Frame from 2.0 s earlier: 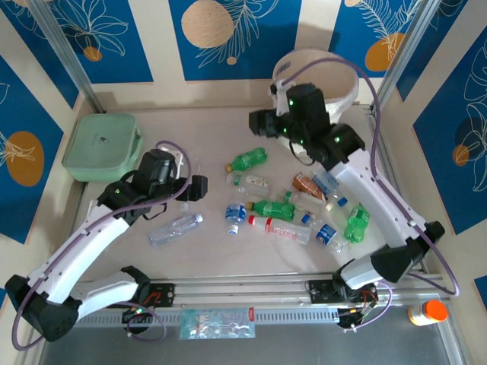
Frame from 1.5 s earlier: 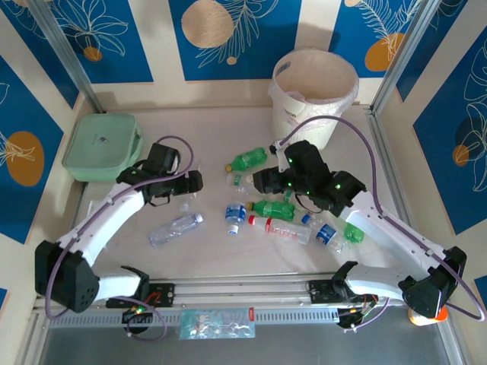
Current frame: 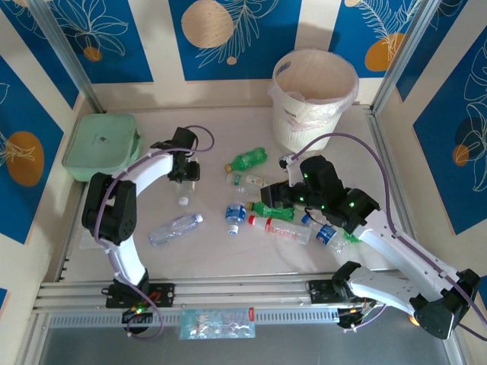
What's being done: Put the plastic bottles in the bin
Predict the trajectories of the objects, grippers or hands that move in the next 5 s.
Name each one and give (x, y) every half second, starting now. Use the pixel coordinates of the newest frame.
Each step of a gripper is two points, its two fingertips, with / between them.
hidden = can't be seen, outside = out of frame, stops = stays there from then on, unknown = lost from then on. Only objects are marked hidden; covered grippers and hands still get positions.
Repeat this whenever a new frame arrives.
clear bottle with cream label: (187, 176) (204, 156) (233, 165) (244, 161) (248, 160) (268, 140) (302, 85) (321, 51) (313, 68) hidden hidden
robot's left gripper: (181, 176)/(193, 176) (205, 152)/(214, 152) (232, 167)/(235, 168) (245, 166)/(245, 167) (250, 167)/(249, 167) (238, 157)/(246, 161) (194, 143)/(217, 152) (193, 148)/(216, 157) (193, 153)/(216, 162) (194, 161)/(217, 170) (186, 164)/(212, 172)
robot's right gripper: (263, 190)/(279, 184) (255, 187)/(271, 179) (259, 164)/(269, 160) (251, 152)/(257, 152) (251, 146)/(253, 145) (266, 139)/(270, 139) (307, 73)/(318, 76) (332, 35)/(344, 41) (317, 53)/(330, 59) (298, 82)/(314, 89) (304, 64)/(324, 72)

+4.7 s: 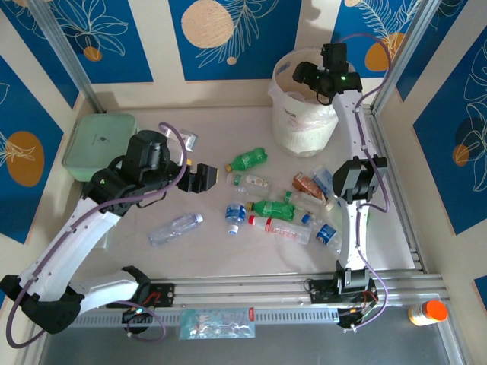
clear bluish bottle with white cap: (175, 229) (175, 229) (175, 229) (175, 229) (175, 229) (175, 232) (173, 227) (176, 202) (190, 174) (198, 164) (201, 164)
robot's left gripper: (192, 163)/(216, 172) (177, 168)/(205, 171) (152, 210)/(174, 188) (147, 238)/(154, 207) (157, 246)/(162, 218) (164, 244)/(168, 221) (164, 236)/(166, 223) (169, 195)/(175, 186) (193, 156)/(198, 154) (203, 144)/(204, 145) (206, 145)/(206, 146)
robot's right gripper: (299, 75)/(318, 83) (298, 57)/(322, 62) (266, 111)/(291, 110) (272, 154)/(297, 151) (271, 164)/(295, 160) (269, 166)/(293, 163) (265, 168)/(289, 164) (248, 175)/(270, 167) (231, 187)/(245, 174) (214, 181)/(224, 171) (204, 178)/(208, 174)

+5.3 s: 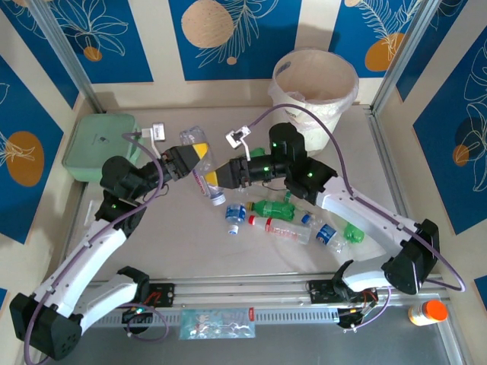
clear bluish bottle with white cap: (202, 164) (240, 139) (283, 86) (317, 49) (317, 71) (315, 82) (314, 87) hidden hidden hidden hidden
robot's left gripper: (205, 145)/(207, 146) (186, 146)/(198, 147) (195, 163)/(211, 165) (198, 164)/(214, 166) (198, 166)/(214, 169) (198, 167)/(215, 171) (197, 168)/(214, 172) (194, 167)/(211, 171) (188, 170)/(206, 176) (190, 180)/(208, 183) (204, 201)/(226, 199)
robot's right gripper: (207, 177)/(210, 174) (240, 152)/(246, 150) (296, 86)/(308, 87) (310, 57)/(322, 59) (311, 81)/(323, 84) (310, 93)/(324, 96) (304, 92)/(326, 98) (298, 80)/(326, 85) (289, 113)/(317, 114) (285, 171)/(308, 169) (280, 188)/(303, 187)

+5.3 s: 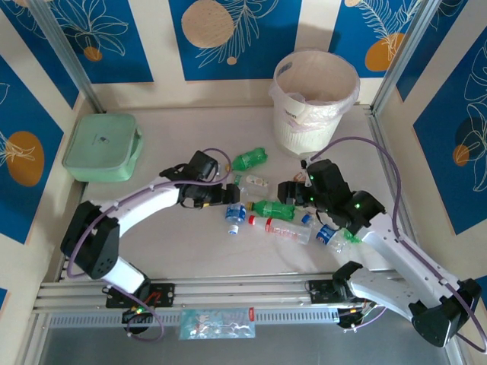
blue-label bottle with white cap: (237, 208) (237, 208) (236, 208) (235, 208) (232, 200) (228, 189) (236, 179) (243, 172) (245, 167) (244, 165) (260, 144)
robot's left gripper: (213, 202)/(237, 200) (224, 203)/(246, 201) (228, 209)/(247, 208) (231, 208)/(245, 207) (229, 198)/(242, 198) (226, 187)/(239, 187) (239, 177)/(248, 178) (249, 166)/(254, 168) (249, 158)/(252, 160) (248, 157)/(251, 158) (240, 160)/(250, 162)
robot's right gripper: (284, 188)/(307, 187) (290, 190)/(313, 189) (292, 192)/(315, 192) (293, 190)/(315, 191) (295, 188)/(318, 189) (294, 187)/(316, 187) (275, 189)/(293, 185) (254, 193)/(263, 186) (245, 193)/(248, 189) (241, 193)/(242, 192) (249, 186)/(250, 185)

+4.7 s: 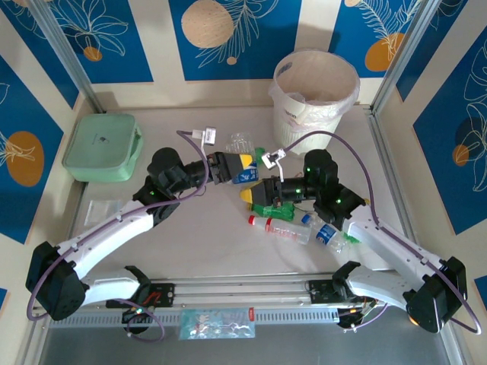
blue-label bottle with white cap: (243, 164) (271, 130) (298, 94) (318, 58) (313, 79) hidden hidden hidden hidden hidden hidden
robot's left gripper: (248, 157)/(251, 158) (218, 152)/(234, 156) (202, 151)/(225, 158) (208, 155)/(231, 164) (208, 156)/(231, 165) (209, 154)/(232, 164) (204, 154)/(227, 164) (202, 164)/(224, 171) (187, 179)/(213, 180) (178, 181)/(205, 180) (179, 183)/(204, 182)
robot's right gripper: (241, 193)/(242, 192) (259, 178)/(261, 177) (286, 119)/(290, 120) (304, 79)/(308, 81) (301, 89)/(307, 94) (301, 84)/(311, 91) (303, 74)/(315, 80) (281, 109)/(296, 111) (266, 179)/(282, 174) (268, 221)/(289, 212) (270, 232)/(296, 220)

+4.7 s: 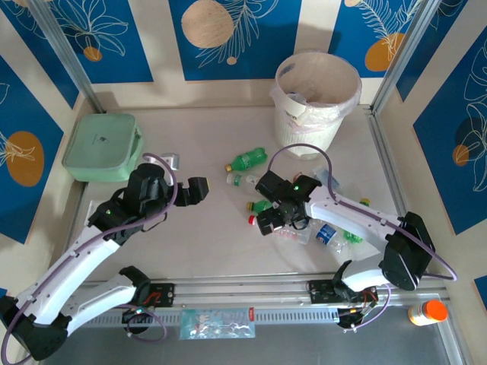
clear bottle with red cap: (281, 229) (280, 230) (279, 232) (275, 236) (271, 234) (269, 230) (272, 211) (285, 147) (305, 85) (320, 59) (307, 78)
robot's left gripper: (178, 182)/(204, 181) (179, 183)/(205, 182) (180, 183)/(205, 182) (181, 184)/(205, 182) (182, 185)/(206, 182) (181, 182)/(205, 180) (185, 176)/(208, 176) (186, 170)/(208, 172) (189, 168)/(211, 170) (199, 168)/(221, 169) (203, 170)/(225, 170)
robot's right gripper: (269, 227)/(296, 216) (269, 233)/(295, 221) (269, 239)/(290, 227) (266, 240)/(284, 230) (263, 242)/(277, 232) (261, 232)/(272, 223) (264, 213)/(276, 204) (272, 160)/(285, 155) (299, 81)/(313, 81) (315, 54)/(328, 57) (299, 82)/(314, 85)

